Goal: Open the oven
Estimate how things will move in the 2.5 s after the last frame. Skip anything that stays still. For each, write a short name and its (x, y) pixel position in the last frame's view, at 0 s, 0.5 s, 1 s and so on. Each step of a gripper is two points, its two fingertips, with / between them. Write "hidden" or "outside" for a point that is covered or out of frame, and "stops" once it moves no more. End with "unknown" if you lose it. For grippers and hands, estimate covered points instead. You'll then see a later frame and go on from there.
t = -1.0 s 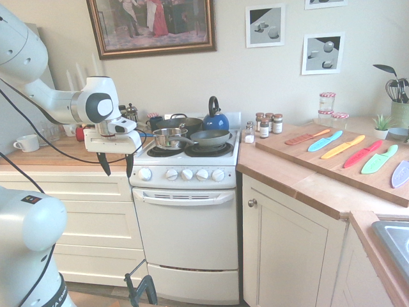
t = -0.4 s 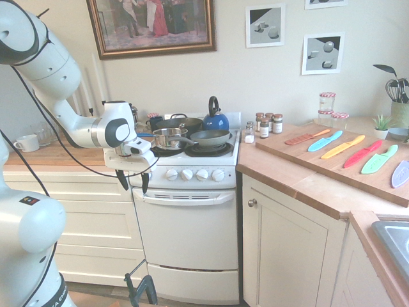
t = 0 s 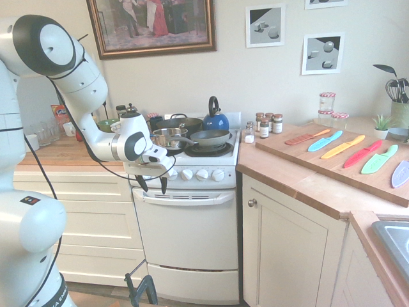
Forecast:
white oven door: (188, 228) (188, 228) (188, 228) (187, 230) (184, 238) (181, 244)
robot gripper: (147, 192)/(164, 194) (154, 191)/(171, 193) (160, 198)/(176, 199) (163, 210)/(181, 211) (166, 231)/(185, 233) (167, 246)/(189, 249)

